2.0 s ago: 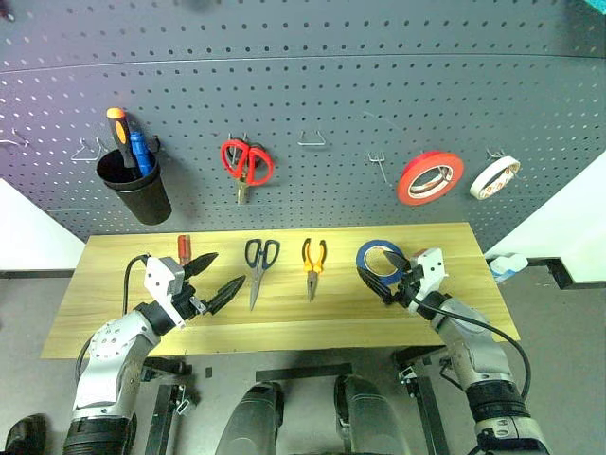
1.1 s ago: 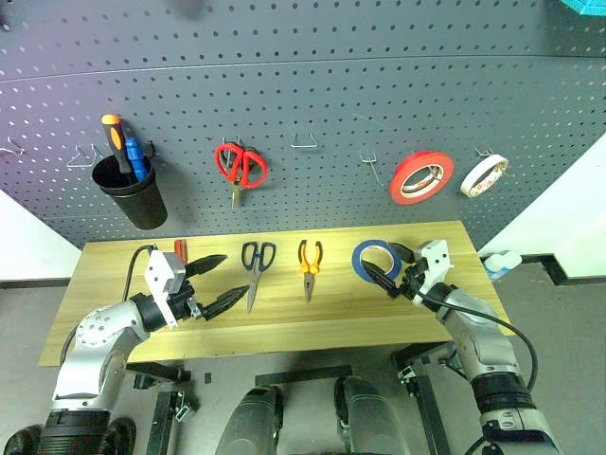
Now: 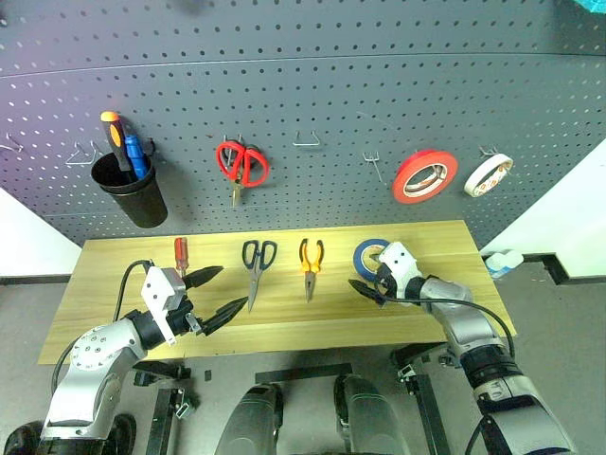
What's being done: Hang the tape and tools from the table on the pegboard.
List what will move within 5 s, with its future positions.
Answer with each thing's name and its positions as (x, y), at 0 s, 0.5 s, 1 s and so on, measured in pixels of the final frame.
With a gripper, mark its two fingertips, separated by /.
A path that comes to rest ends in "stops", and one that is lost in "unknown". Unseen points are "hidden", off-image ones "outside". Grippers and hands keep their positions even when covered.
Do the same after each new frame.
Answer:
blue tape roll: (378, 261) (380, 261) (381, 262) (383, 264) (391, 267) (416, 266) (411, 234) (405, 202) (389, 188) (377, 184) (372, 181)
left gripper: (223, 267)/(248, 298) (223, 271)/(248, 301) (222, 272)/(247, 302) (221, 270)/(246, 301) (218, 266)/(242, 298) (224, 263)/(245, 300) (226, 259)/(247, 297) (228, 256)/(249, 293) (228, 255)/(250, 293) (226, 257)/(250, 294) (208, 263)/(233, 297)
right gripper: (348, 280)/(370, 256) (356, 290)/(375, 266) (364, 288)/(377, 271) (372, 285)/(378, 274) (377, 281)/(384, 273) (398, 276)/(408, 271) (389, 247)/(401, 242) (381, 218)/(395, 213) (365, 207)/(379, 201) (348, 218)/(367, 206) (347, 256)/(376, 240)

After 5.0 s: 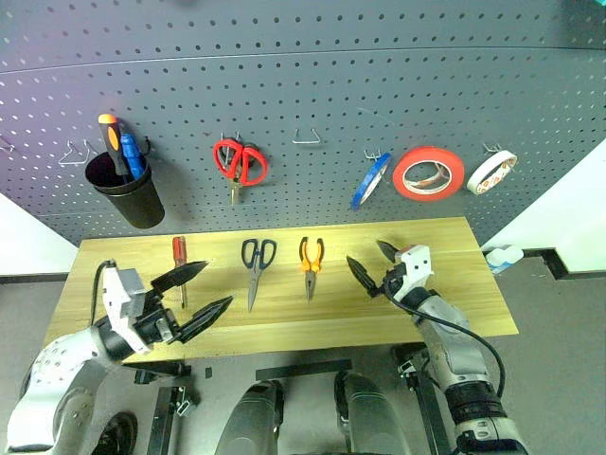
blue tape roll: (372, 181) (377, 181) (380, 181) (379, 181) (377, 180) (377, 178) (380, 173) (381, 173) (382, 173) stops
left gripper: (208, 263)/(233, 297) (178, 269)/(205, 303) (177, 269)/(205, 303) (181, 270)/(210, 304) (182, 269)/(212, 303) (184, 267)/(215, 302) (186, 269)/(216, 305) (186, 267)/(216, 302) (185, 267)/(218, 302) (185, 263)/(217, 298) (187, 251)/(218, 285)
right gripper: (347, 256)/(376, 240) (310, 270)/(338, 254) (308, 263)/(328, 248) (300, 263)/(326, 256) (301, 265)/(323, 261) (302, 265)/(320, 262) (302, 262)/(318, 260) (302, 262)/(318, 260) (302, 263)/(318, 259) (299, 266)/(315, 261) (310, 263)/(329, 256)

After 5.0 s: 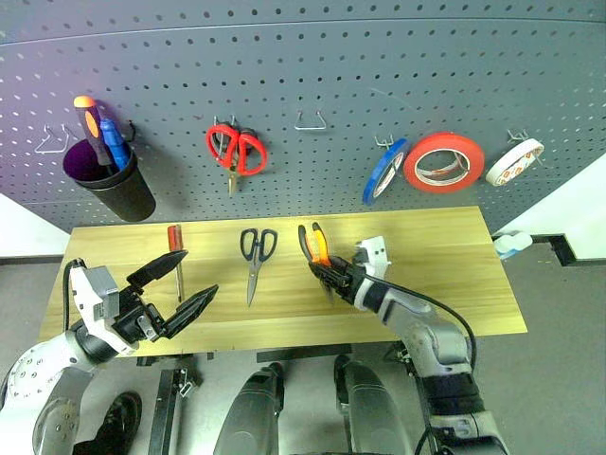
blue tape roll: (386, 172) (383, 171) (376, 177) (369, 181) (366, 181) (366, 180) (366, 179) (367, 175) (367, 170) stops
orange and black pliers: (319, 258) (330, 229) (324, 173) (319, 102) (303, 71) (306, 66) (308, 61) (312, 62) (312, 76) (294, 101) (294, 113)
left gripper: (187, 251)/(218, 285) (193, 251)/(223, 285) (188, 228)/(221, 260) (185, 222)/(220, 252) (189, 226)/(224, 256) (192, 234)/(227, 263) (195, 242)/(229, 271) (196, 245)/(231, 275) (193, 248)/(228, 279) (192, 246)/(228, 276) (192, 242)/(228, 272)
right gripper: (310, 263)/(329, 256) (321, 235)/(342, 227) (314, 183)/(337, 175) (304, 113)/(330, 108) (286, 80)/(315, 76) (289, 72)/(318, 70) (291, 65)/(322, 64) (294, 66)/(325, 65) (294, 82)/(325, 78) (279, 114)/(309, 104) (269, 120)/(314, 100)

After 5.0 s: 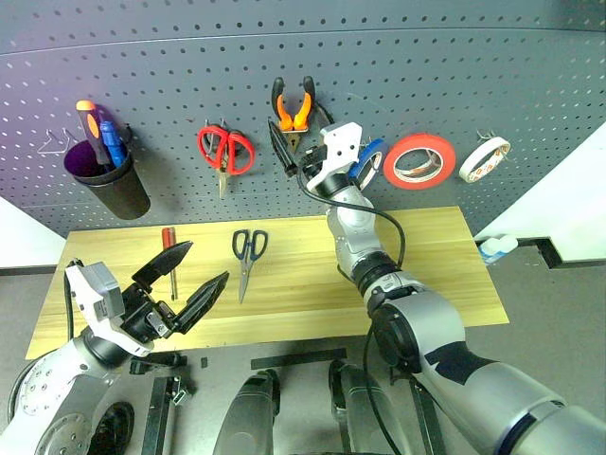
blue tape roll: (365, 170) (365, 170) (364, 170) (360, 169) (358, 165) (356, 160) stops
orange and black pliers: (294, 113) (293, 112) (293, 112) (288, 112) (283, 106) (278, 100) (272, 100) (271, 100) (275, 97) stops
blue-handled scissors: (247, 259) (247, 259) (247, 259) (244, 259) (240, 257) (237, 255) (234, 255) (228, 256) (221, 264) (232, 257) (227, 246)
red-handled screwdriver: (171, 259) (170, 259) (171, 259) (167, 260) (162, 259) (157, 258) (154, 259) stops
left gripper: (192, 242)/(228, 272) (193, 237)/(228, 266) (194, 231)/(228, 255) (190, 239)/(227, 248) (197, 252)/(237, 258) (205, 265)/(246, 268) (217, 269)/(237, 270) (222, 271)/(229, 272) (215, 282)/(223, 282) (224, 273)/(233, 275) (219, 260)/(228, 262)
right gripper: (269, 120)/(314, 100) (299, 82)/(355, 62) (340, 158)/(378, 133) (351, 253)/(374, 223) (347, 251)/(371, 221) (342, 248)/(368, 218) (347, 245)/(374, 215) (348, 244)/(378, 213) (351, 263)/(374, 227) (350, 270)/(372, 228) (356, 279)/(375, 237)

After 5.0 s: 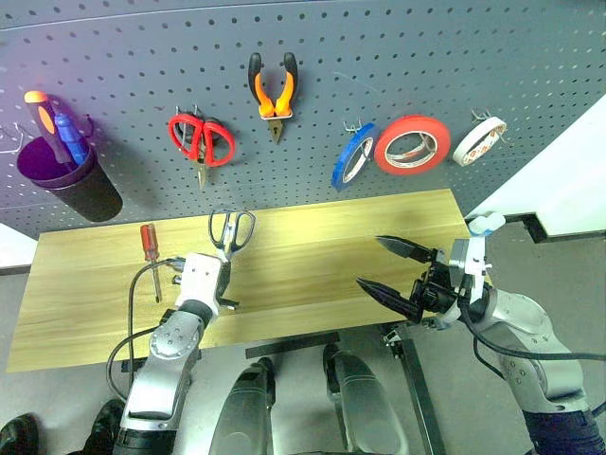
blue tape roll: (354, 156) (353, 156) (351, 156) (350, 160) (348, 162) (345, 163) (342, 164) (337, 163) (338, 163) (341, 161) (344, 153)
orange and black pliers: (274, 95) (273, 95) (272, 96) (273, 101) (272, 106) (270, 108) (267, 109) (259, 110) (261, 110) (264, 105) (262, 93)
blue-handled scissors: (227, 246) (215, 222) (206, 191) (207, 202) (207, 194) (199, 185) (198, 175) (198, 172) (196, 169) (199, 167) (194, 159)
left gripper: (219, 260)/(228, 262) (206, 236)/(219, 239) (196, 208)/(210, 212) (196, 217)/(210, 221) (194, 210)/(208, 215) (188, 203)/(202, 207) (190, 194)/(203, 198) (187, 199)/(212, 206) (164, 224)/(208, 234) (128, 250)/(175, 255) (107, 256)/(158, 258)
right gripper: (356, 279)/(375, 237) (370, 265)/(384, 222) (372, 248)/(390, 205) (374, 244)/(393, 202) (376, 247)/(393, 206) (376, 249)/(392, 208) (374, 252)/(389, 210) (370, 256)/(383, 211) (367, 262)/(380, 216) (364, 277)/(373, 228) (365, 288)/(373, 239)

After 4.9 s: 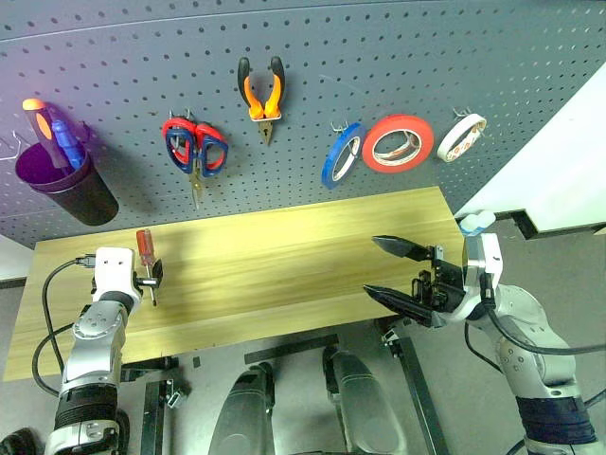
blue tape roll: (343, 155) (348, 142) (348, 136) (347, 136) (349, 136) (349, 138) (342, 157) (345, 173) (345, 179) (342, 183) (340, 187)
orange and black pliers: (263, 98) (259, 77) (256, 68) (253, 68) (255, 68) (256, 71) (260, 98) (274, 121) (277, 129) (276, 134) (275, 139)
blue-handled scissors: (196, 162) (187, 149) (180, 144) (179, 145) (180, 144) (181, 146) (193, 162) (213, 175) (217, 180) (217, 183) (217, 186)
red-handled screwdriver: (148, 263) (141, 255) (137, 254) (136, 257) (156, 284) (171, 286) (172, 260) (143, 218) (121, 190) (102, 167) (83, 144)
left gripper: (106, 258)/(159, 260) (109, 251)/(155, 252) (117, 247)/(149, 247) (128, 250)/(141, 248) (150, 275)/(160, 273) (167, 276)/(179, 276) (168, 254)/(183, 254) (133, 215)/(155, 217) (110, 188)/(133, 190) (92, 164)/(115, 166) (74, 140)/(98, 142)
right gripper: (364, 286)/(371, 238) (371, 292)/(383, 245) (375, 293)/(389, 247) (375, 290)/(390, 243) (373, 283)/(389, 237) (370, 271)/(386, 229) (369, 275)/(377, 231) (372, 253)/(380, 209) (375, 246)/(384, 204) (377, 245)/(388, 205) (380, 244)/(391, 206)

